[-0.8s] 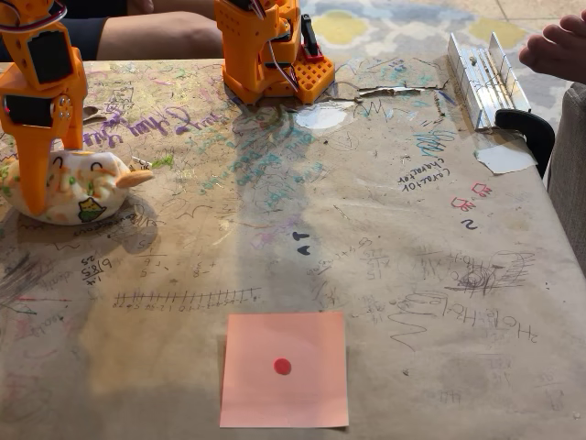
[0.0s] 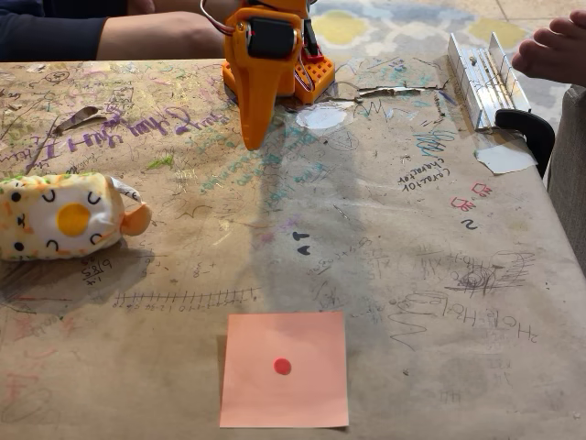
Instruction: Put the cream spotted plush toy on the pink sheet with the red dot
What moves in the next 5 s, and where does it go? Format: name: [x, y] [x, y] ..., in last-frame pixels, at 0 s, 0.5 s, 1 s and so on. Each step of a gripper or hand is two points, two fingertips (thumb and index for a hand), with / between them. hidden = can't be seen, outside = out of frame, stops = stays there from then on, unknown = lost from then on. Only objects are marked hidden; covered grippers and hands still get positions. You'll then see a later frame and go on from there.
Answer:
cream spotted plush toy: [62, 217] [62, 216] [56, 191] [55, 184] [55, 184] [52, 184] [90, 158] [129, 131] hidden hidden [277, 280]
human hand: outside [135, 179]/[110, 210] [114, 48]/[88, 59] outside outside outside outside outside outside outside outside
gripper: [256, 154]/[257, 154] [255, 150]/[255, 150] [255, 150]/[255, 150] [242, 147]/[242, 147] [102, 148]/[73, 175] [75, 168]/[42, 210] [58, 171]/[56, 174] [176, 83]/[176, 82] outside outside outside

